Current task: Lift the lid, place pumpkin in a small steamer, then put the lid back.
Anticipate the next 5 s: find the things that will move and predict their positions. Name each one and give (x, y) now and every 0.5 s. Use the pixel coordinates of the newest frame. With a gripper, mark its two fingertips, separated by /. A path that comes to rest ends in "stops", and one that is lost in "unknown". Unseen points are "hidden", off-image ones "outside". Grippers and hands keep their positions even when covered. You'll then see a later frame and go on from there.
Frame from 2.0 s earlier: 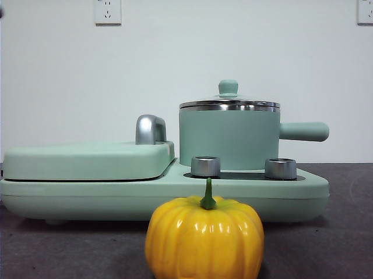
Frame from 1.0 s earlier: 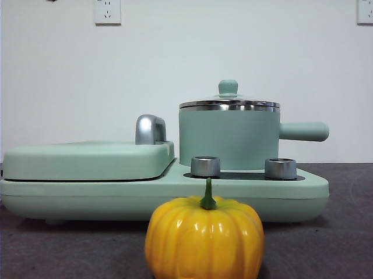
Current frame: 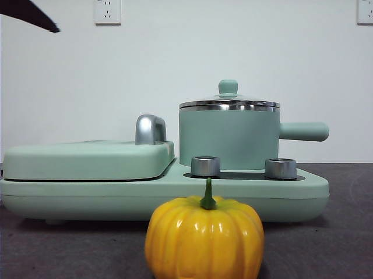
glass lid with green knob: (230, 99) (230, 99) (230, 99) (230, 99) (230, 99) (229, 95) (224, 76) (190, 50) (131, 28) (104, 24) (103, 24)
left gripper: (59, 31)/(85, 0) (121, 42)/(159, 0) (174, 56)/(216, 22) (209, 78)/(255, 57) (214, 95)/(250, 84) (218, 90)/(237, 86) (214, 68)/(232, 64) (181, 38)/(198, 34) (123, 16)/(140, 14) (97, 12)/(114, 11) (96, 13)/(114, 12)
right gripper: outside outside outside outside outside outside outside (297, 29)/(372, 52) (219, 77)/(295, 106) (164, 189)/(244, 194) (145, 255)/(238, 232)

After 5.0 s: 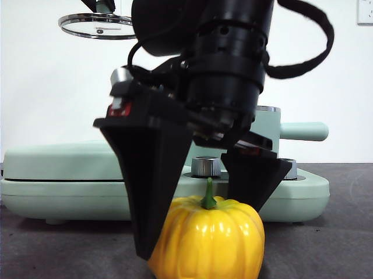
glass lid with green knob: (103, 24) (102, 25) (96, 37) (96, 41) (96, 41) (96, 41) (142, 45) (215, 54) (231, 91) (230, 95) (230, 99)
small yellow pumpkin: (205, 239) (208, 220) (216, 53) (221, 132) hidden hidden hidden hidden hidden hidden hidden
left gripper: (96, 13)/(114, 12) (95, 14)/(113, 12) (89, 25)/(107, 26) (89, 28)/(107, 30) (89, 28)/(107, 30) (89, 29)/(107, 30) (133, 30)/(151, 31) (204, 42)/(224, 39) (220, 83)/(240, 81) (219, 88)/(239, 86) (219, 93)/(238, 91)
right gripper: (144, 257)/(238, 234) (153, 220)/(240, 206) (186, 47)/(244, 59) (199, 124)/(242, 128) (195, 133)/(245, 136) (201, 42)/(248, 58) outside outside outside outside outside

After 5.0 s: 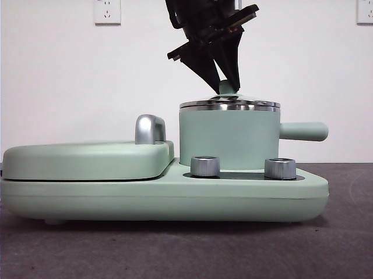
left gripper: (219, 94)/(238, 91) (186, 80)/(229, 62) (94, 10)/(131, 0) outside outside outside outside outside outside outside outside

